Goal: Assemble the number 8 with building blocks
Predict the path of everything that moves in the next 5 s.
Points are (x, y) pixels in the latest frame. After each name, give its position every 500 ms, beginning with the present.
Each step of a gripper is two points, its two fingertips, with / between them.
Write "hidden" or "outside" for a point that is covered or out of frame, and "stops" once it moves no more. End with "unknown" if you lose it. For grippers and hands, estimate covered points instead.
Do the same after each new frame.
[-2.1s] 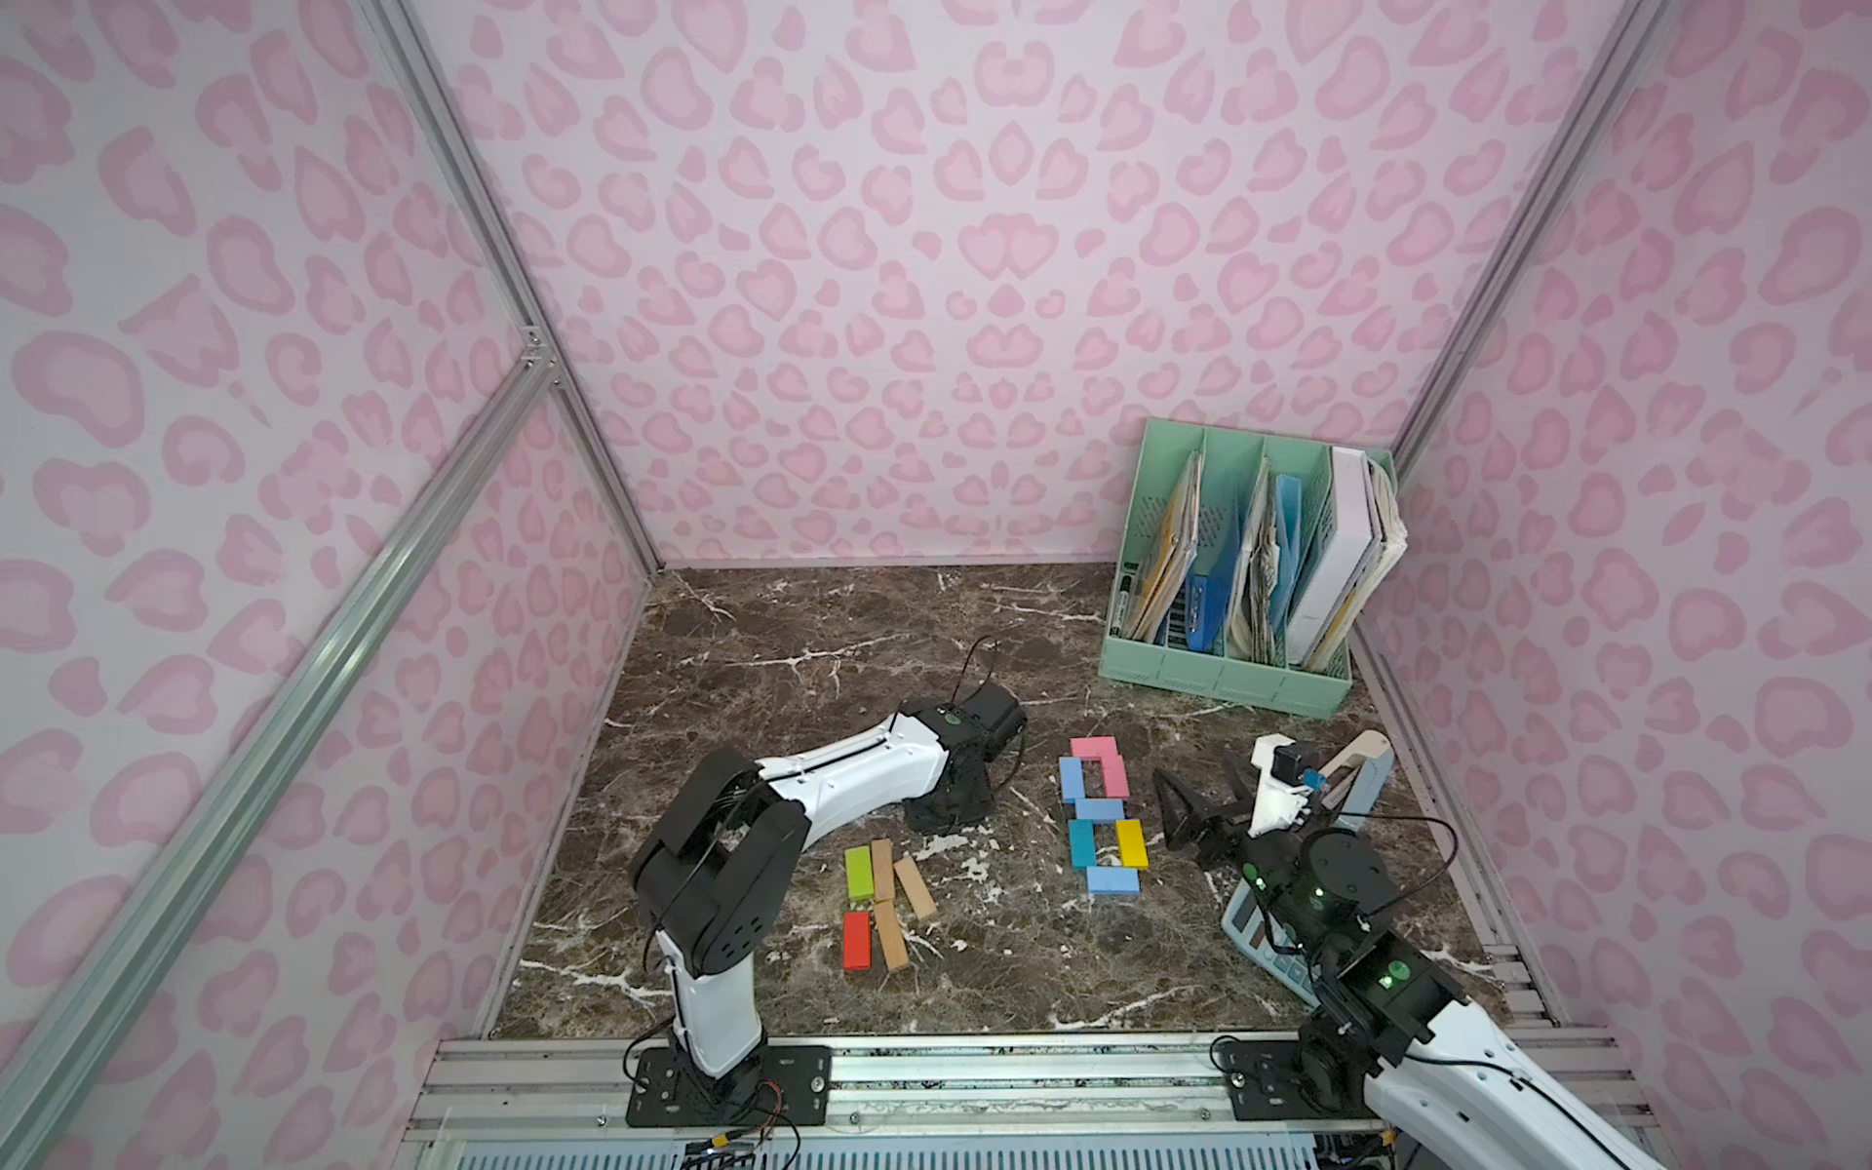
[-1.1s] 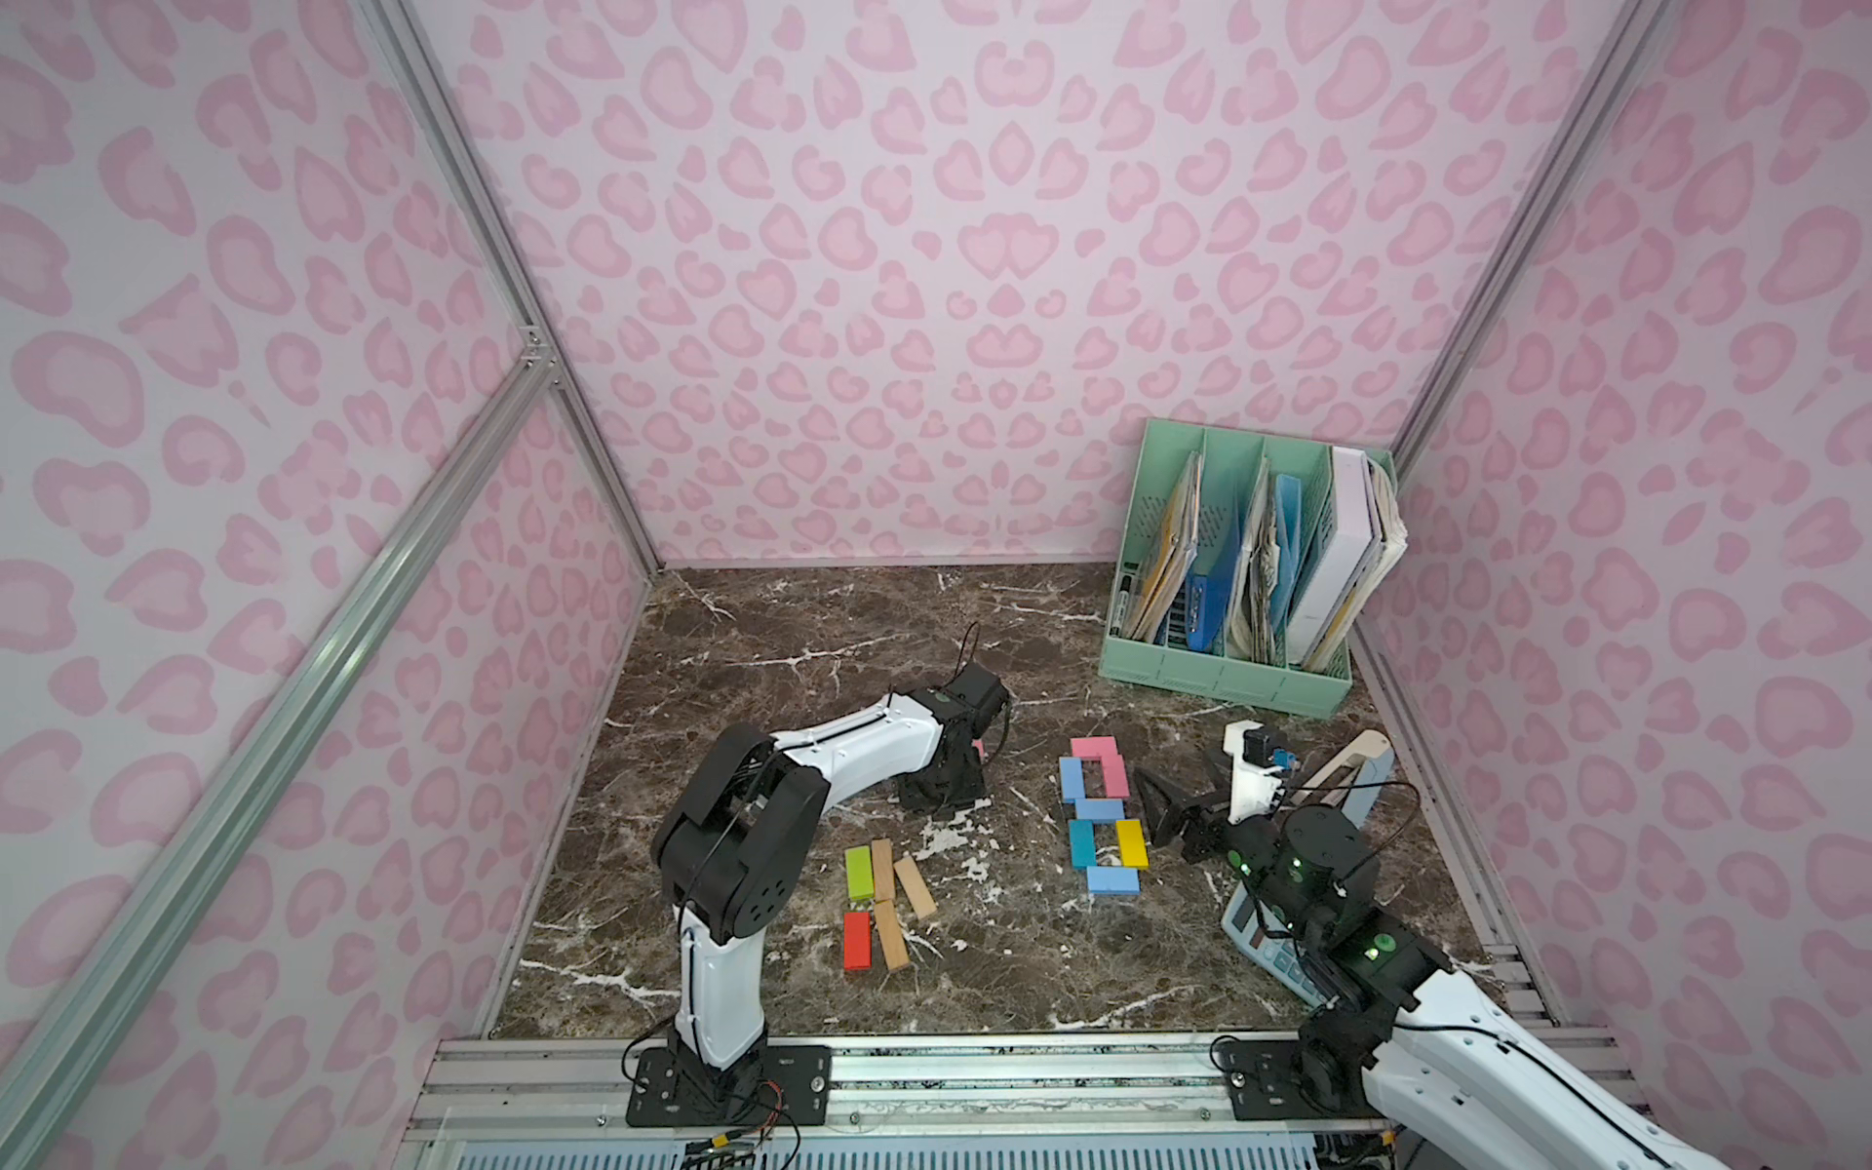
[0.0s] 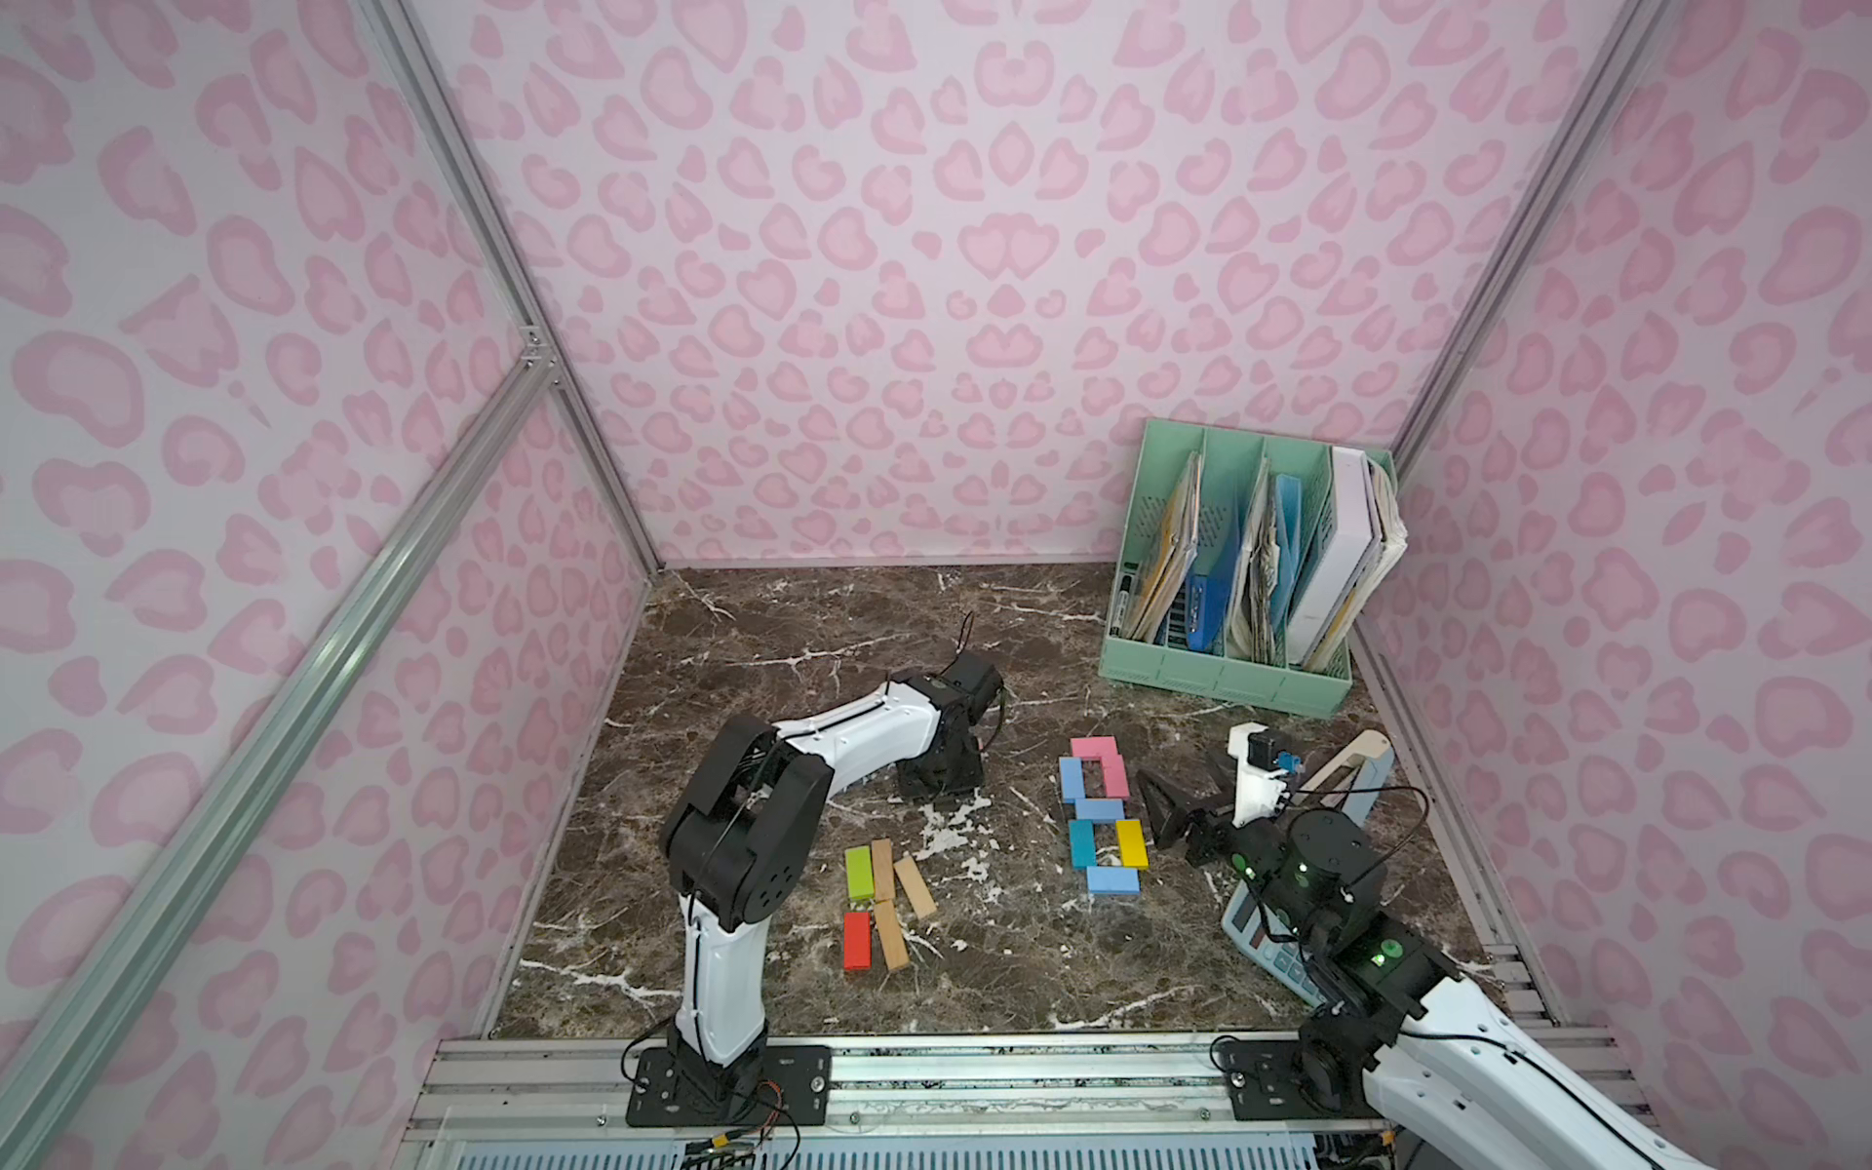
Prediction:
robot's left gripper: (933, 801)/(954, 798) (932, 800)/(953, 796) (931, 799)/(953, 795) (930, 799)/(953, 796) (927, 795)/(959, 790) (925, 792)/(949, 789) (927, 790)/(950, 788) (922, 785)/(957, 781) (903, 754)/(956, 747) (789, 724)/(873, 711) (758, 816)/(837, 793)
robot's right gripper: (1140, 773)/(1205, 755) (1139, 777)/(1203, 759) (1139, 778)/(1204, 760) (1139, 779)/(1204, 760) (1138, 780)/(1202, 762) (1139, 780)/(1203, 761) (1137, 781)/(1201, 763) (1133, 784)/(1197, 765) (1125, 775)/(1187, 756) (987, 820)/(1047, 779) (930, 845)/(989, 800)

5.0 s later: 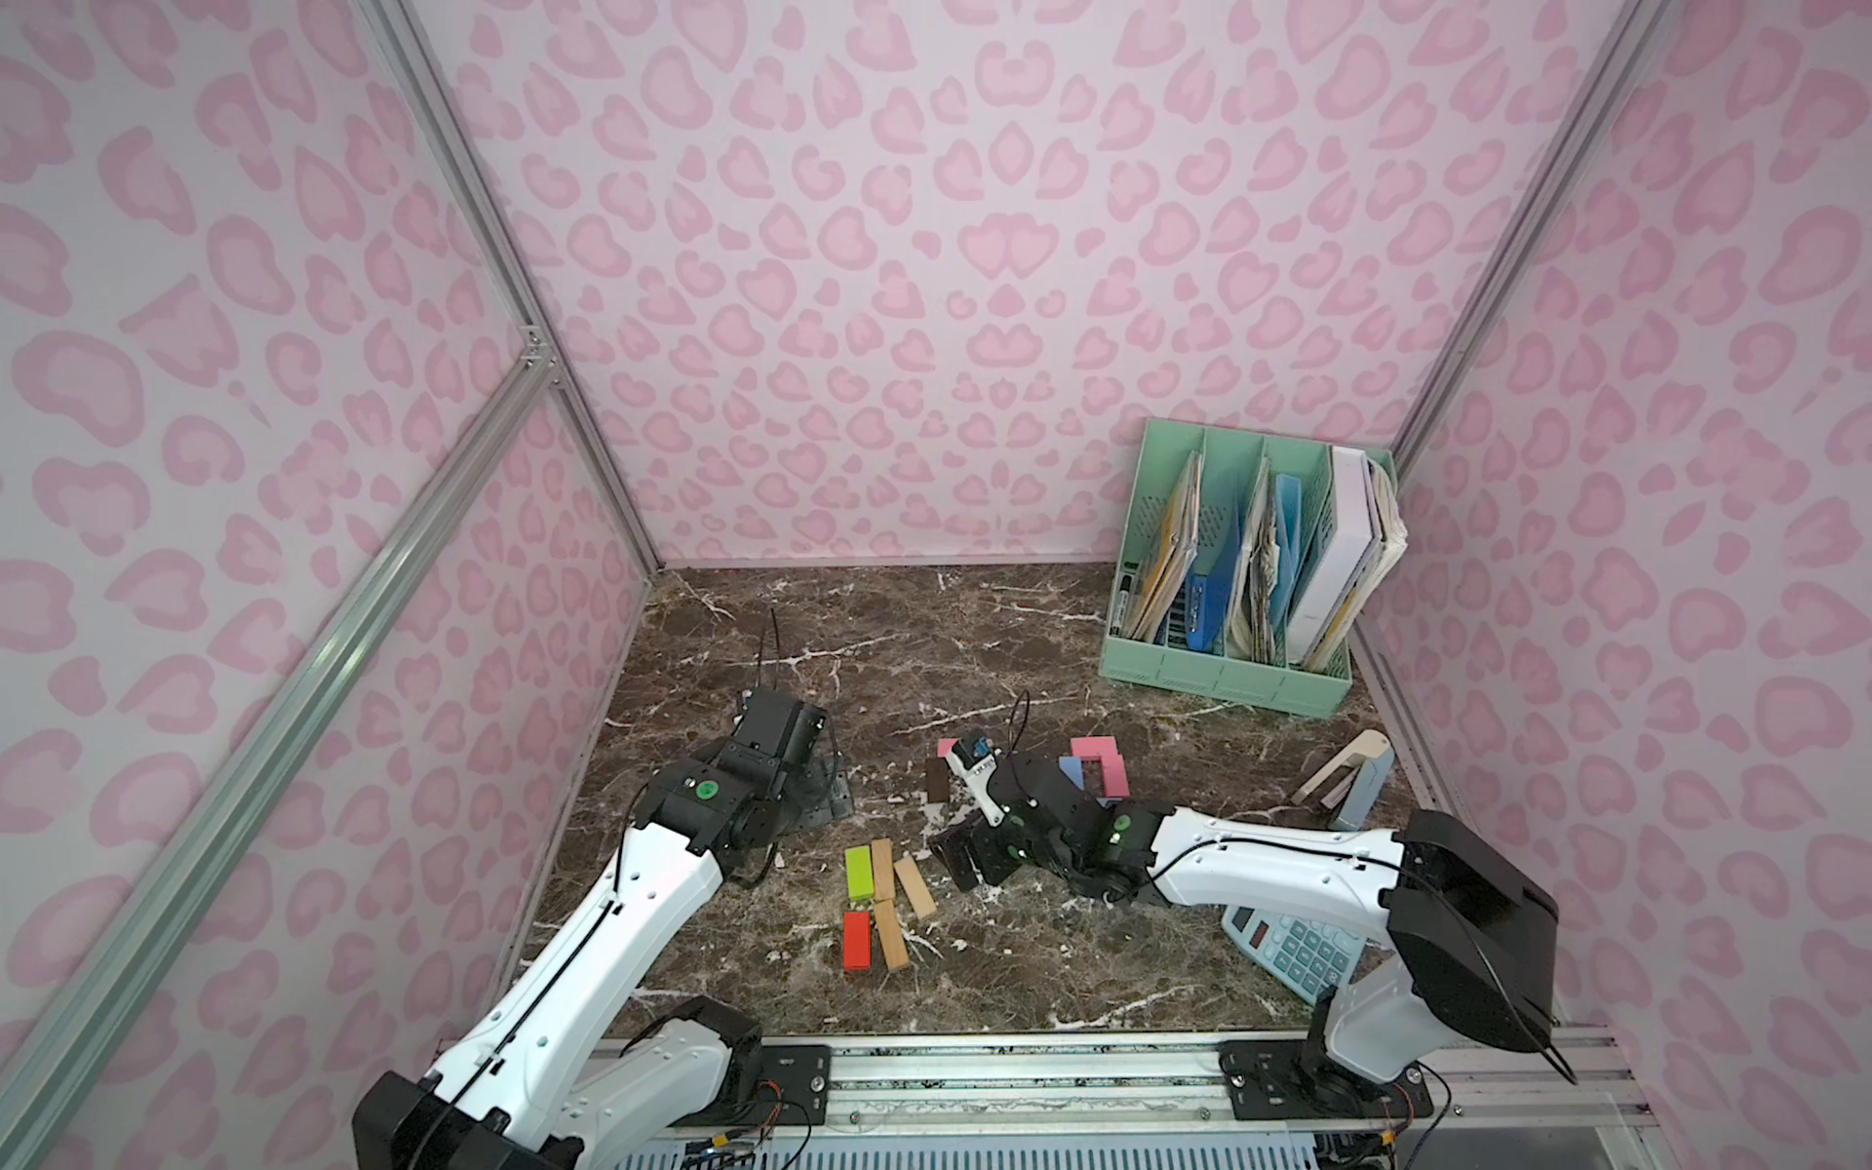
robot's left gripper: (755, 808)/(836, 786) (799, 879)/(851, 861) (820, 882)/(867, 864) (828, 880)/(871, 865) (841, 880)/(875, 867) (844, 872)/(877, 860) (849, 877)/(877, 868) (852, 876)/(885, 865) (859, 875)/(884, 866) (844, 880)/(870, 871) (846, 883)/(866, 876)
robot's right gripper: (930, 846)/(989, 801) (952, 838)/(1013, 796) (970, 835)/(1032, 795) (980, 834)/(1042, 795) stops

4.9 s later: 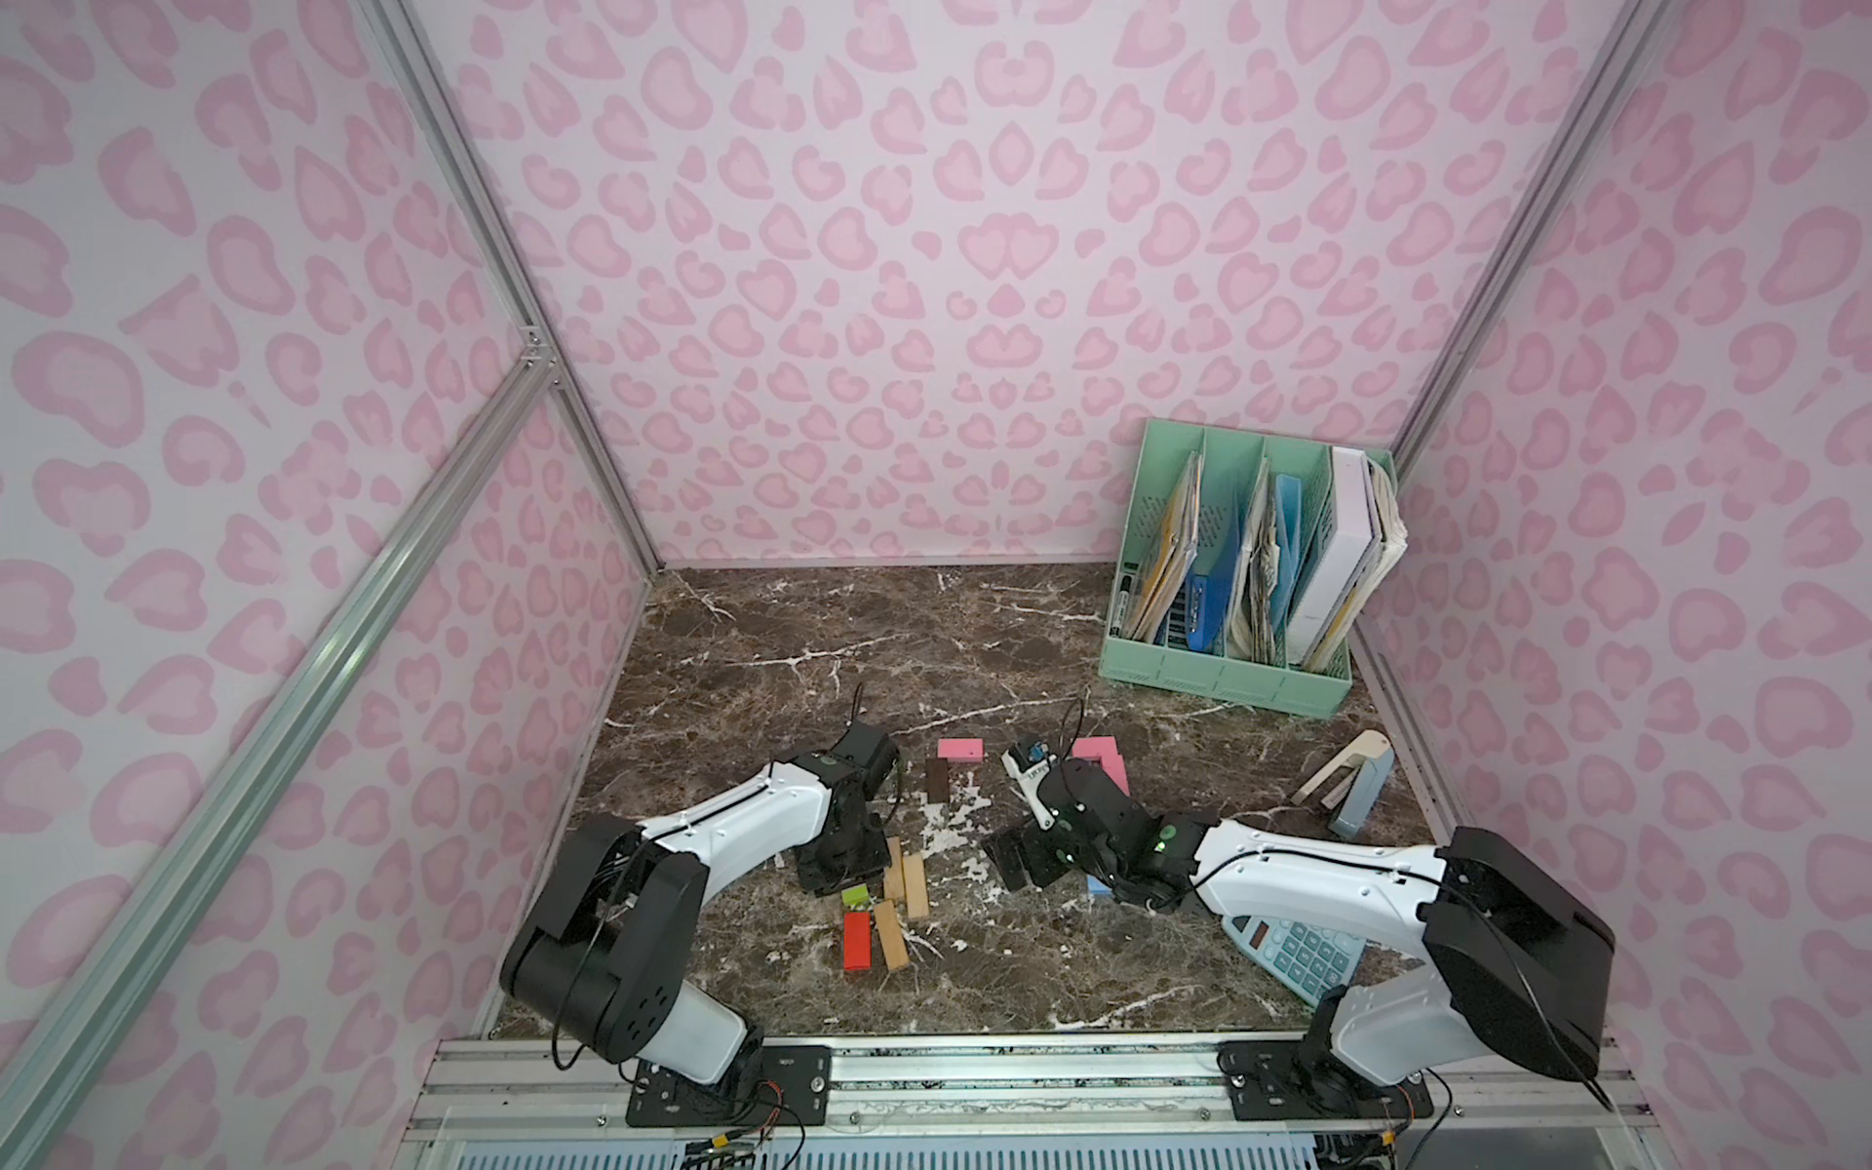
lime green block: (854, 883) (857, 837) (934, 812) (975, 802) (985, 803) (986, 799) (986, 792) stops
robot's left gripper: (842, 887)/(868, 879) (848, 835)/(871, 829) (933, 800)/(956, 800) (969, 812)/(991, 812) (976, 809)/(998, 809) (975, 803)/(996, 801) stops
robot's right gripper: (983, 844)/(1045, 806) (994, 826)/(1057, 790) (1075, 788)/(1144, 770) (1111, 783)/(1180, 772) stops

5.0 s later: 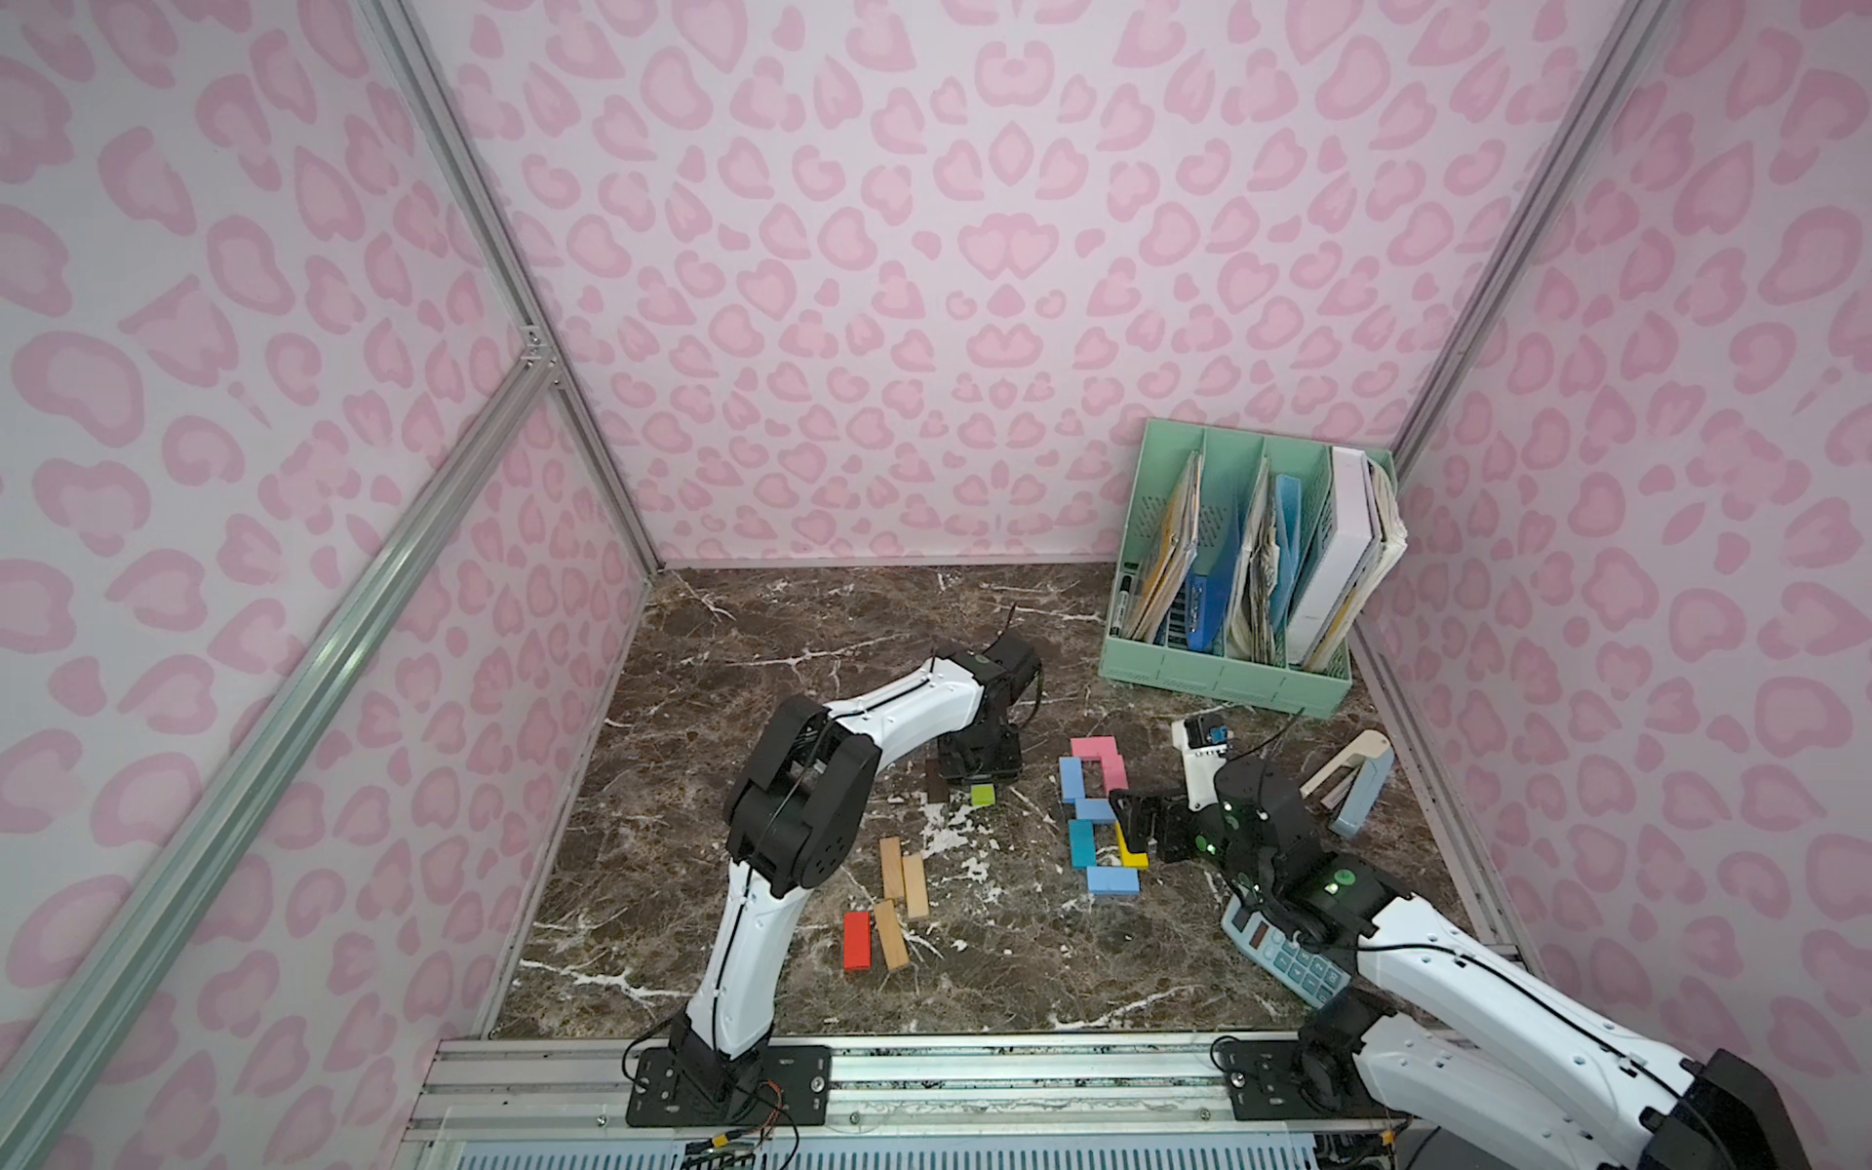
robot's left gripper: (966, 793)/(997, 790) (966, 785)/(1001, 782) (934, 745)/(987, 739) (851, 743)/(930, 731) (774, 745)/(860, 735) (735, 761)/(825, 761) stops
robot's right gripper: (1111, 795)/(1179, 784) (1111, 796)/(1178, 785) (1095, 791)/(1159, 770) (1021, 820)/(1082, 774) (990, 817)/(1051, 772) (988, 819)/(1047, 777) (981, 818)/(1041, 777) (977, 815)/(1038, 775) (975, 811)/(1036, 773) (971, 809)/(1031, 771) (955, 799)/(1017, 773)

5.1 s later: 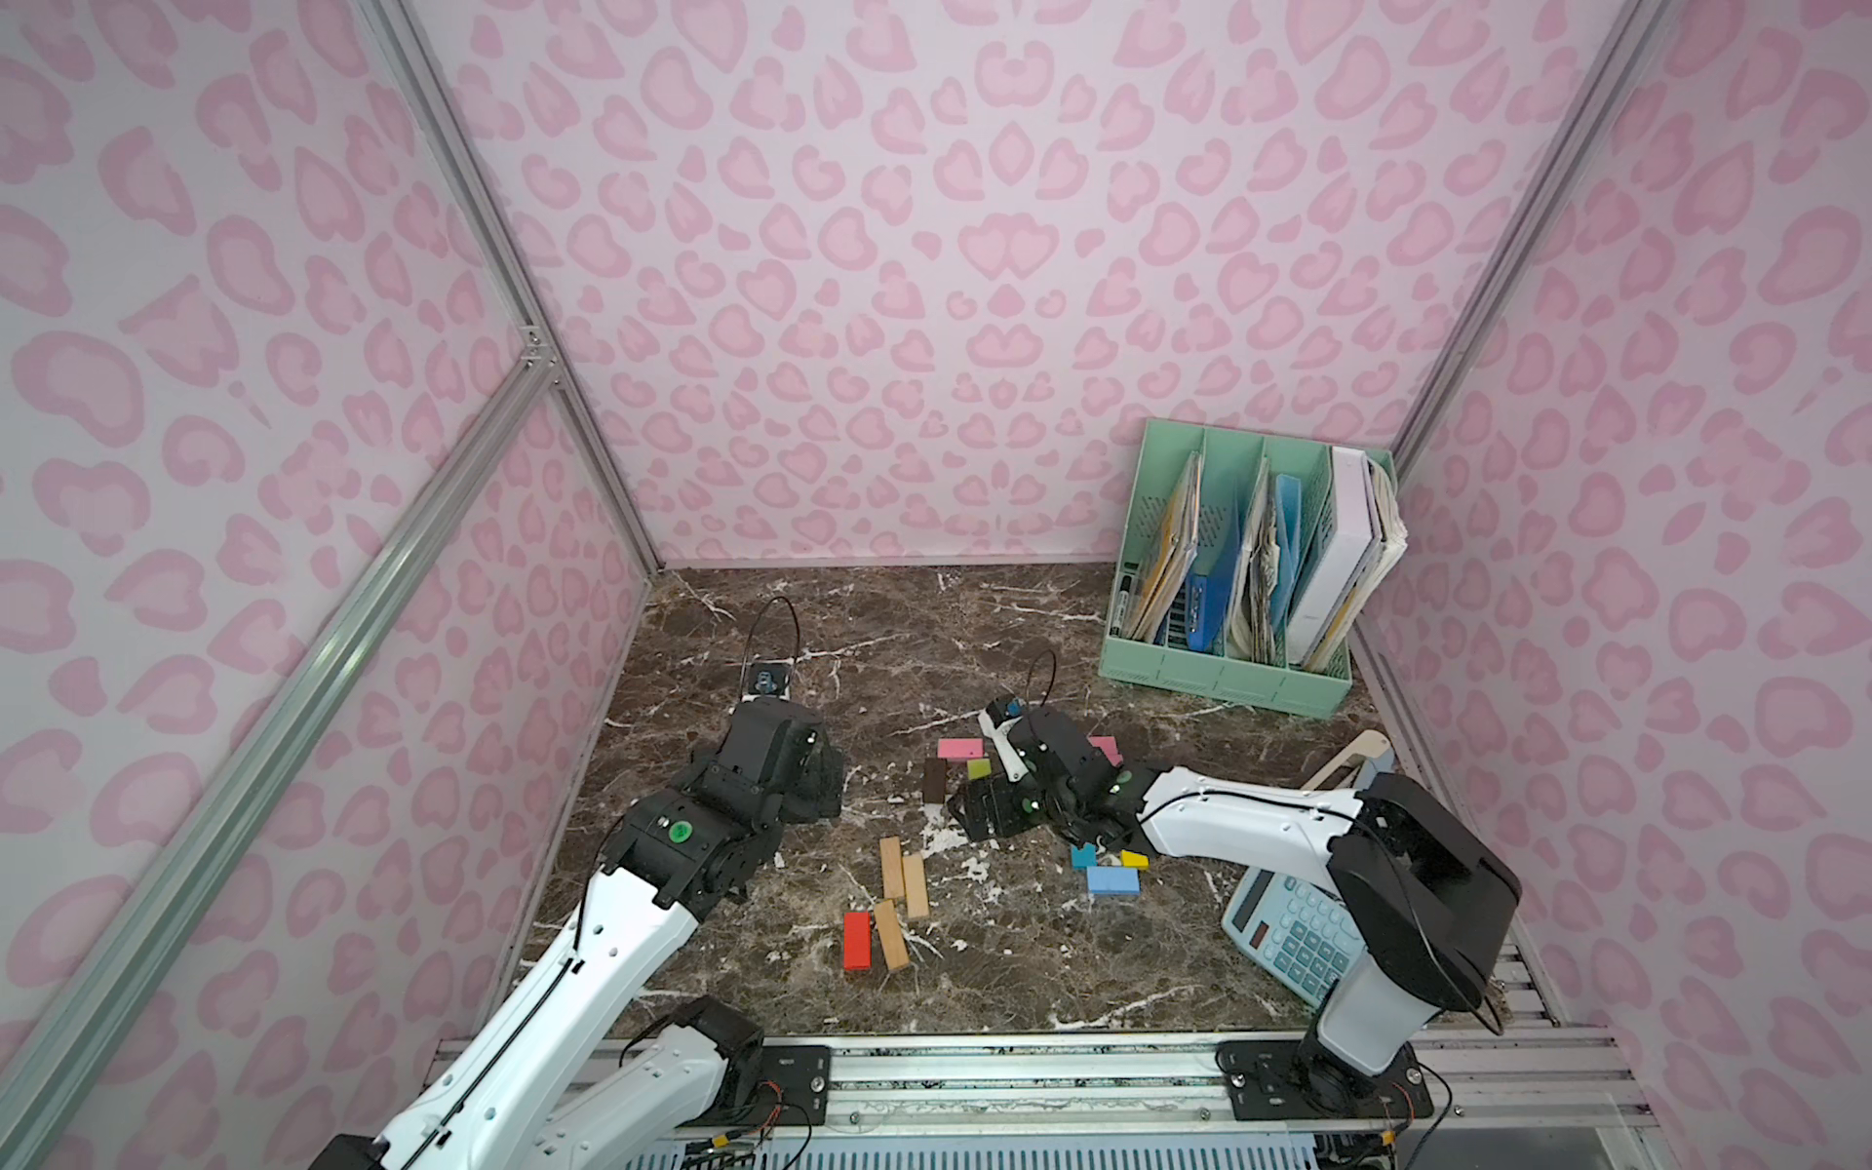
red block: (857, 939) (857, 939) (857, 939) (857, 939) (857, 939) (857, 939) (857, 939) (857, 939) (859, 937) (865, 921) (911, 845)
robot's left gripper: (736, 758)/(824, 759) (734, 758)/(822, 759) (734, 759)/(822, 760) (734, 759)/(822, 760) (722, 758)/(811, 758) (710, 761)/(799, 756) (690, 767)/(780, 758) (685, 768)/(775, 759) stops
robot's right gripper: (952, 805)/(1011, 783) (945, 812)/(1002, 802) (940, 808)/(995, 803) (937, 807)/(991, 802) (918, 836)/(977, 812) (901, 934)/(931, 853) (851, 958)/(842, 873) (853, 975)/(840, 903) (848, 965)/(842, 912) (854, 963)/(855, 908) (884, 851)/(921, 817)

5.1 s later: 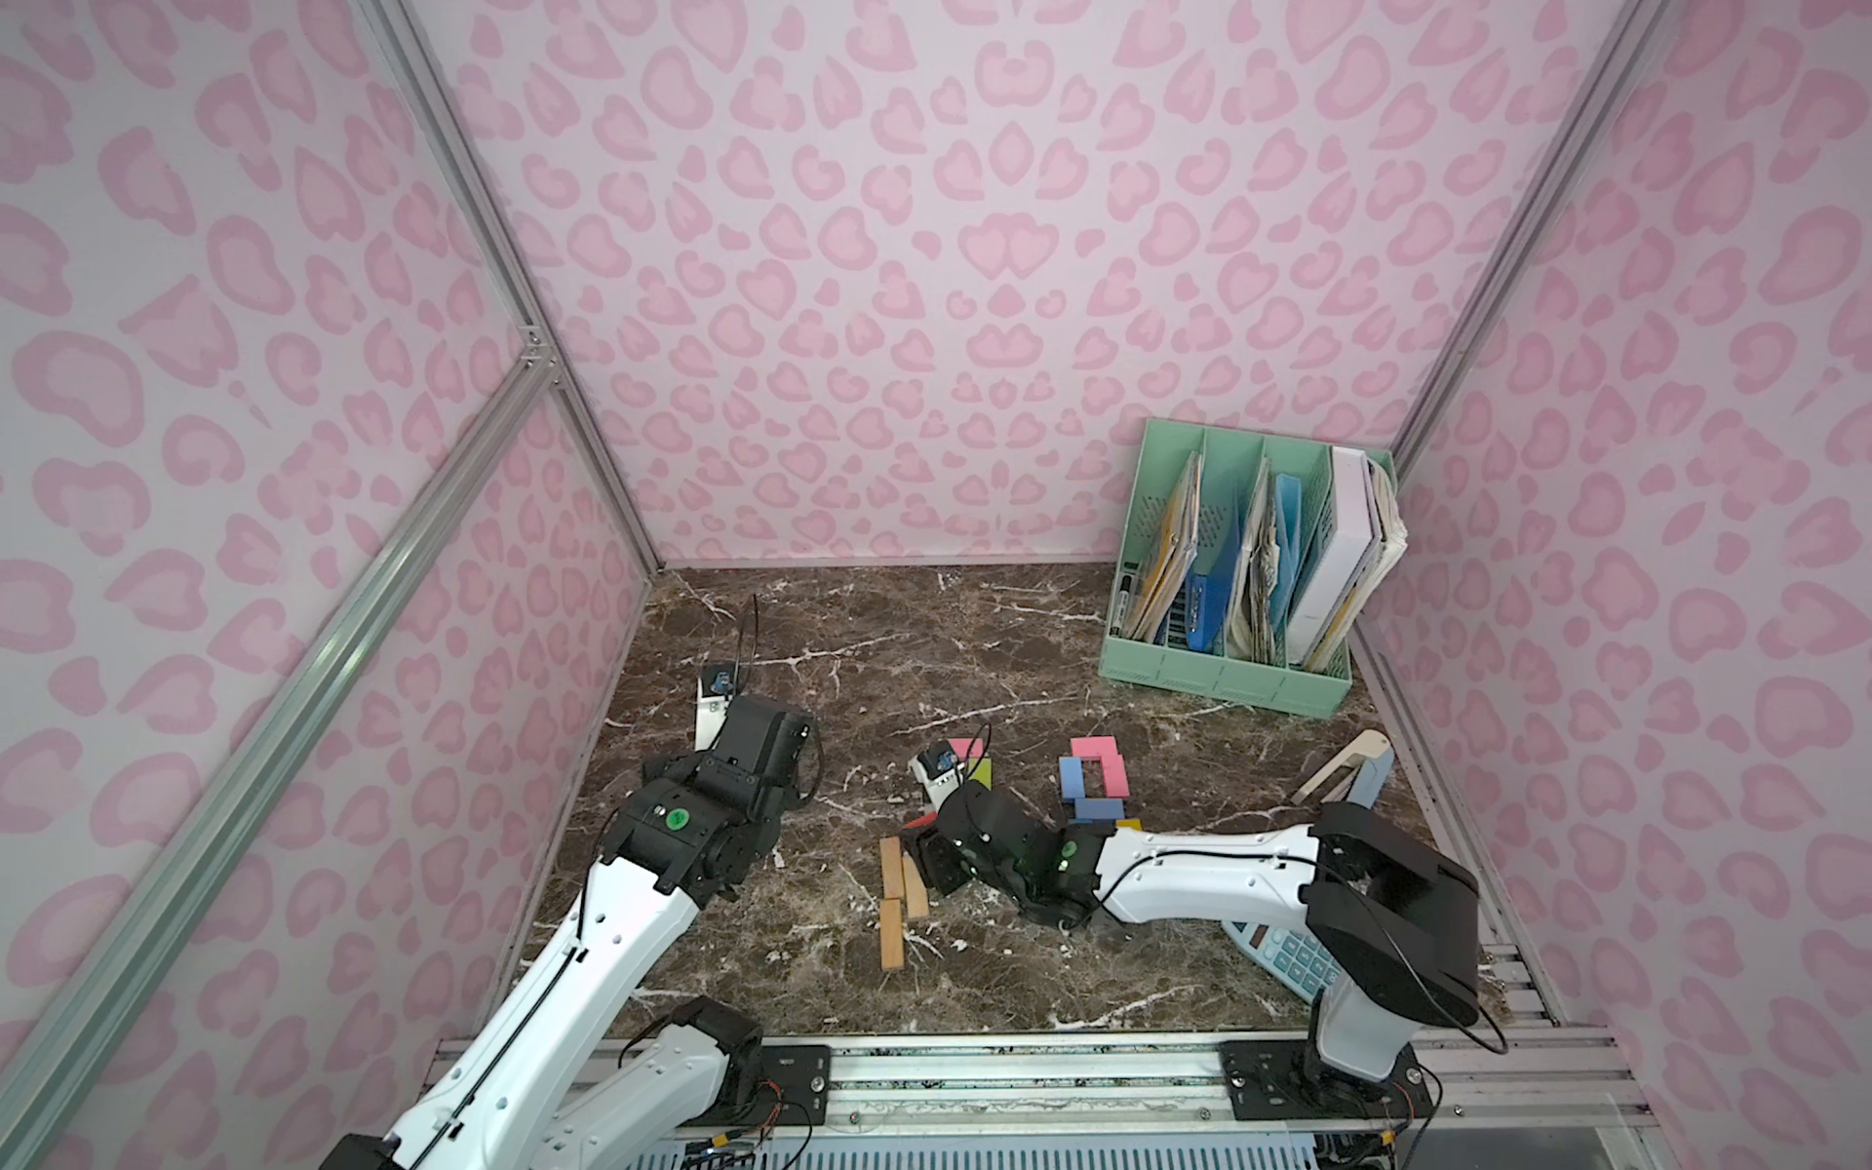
robot's left gripper: (671, 768)/(762, 756) (674, 769)/(766, 758) (675, 769)/(766, 758) (701, 766)/(791, 756) (826, 833)/(903, 818) (901, 842)/(972, 827) (926, 844)/(989, 832) (933, 836)/(987, 829) stops
robot's right gripper: (902, 836)/(943, 811) (929, 831)/(974, 821) (927, 832)/(979, 822) (927, 802)/(996, 795) (1044, 764)/(1114, 767) (1093, 763)/(1164, 770) (1106, 769)/(1177, 777) stops

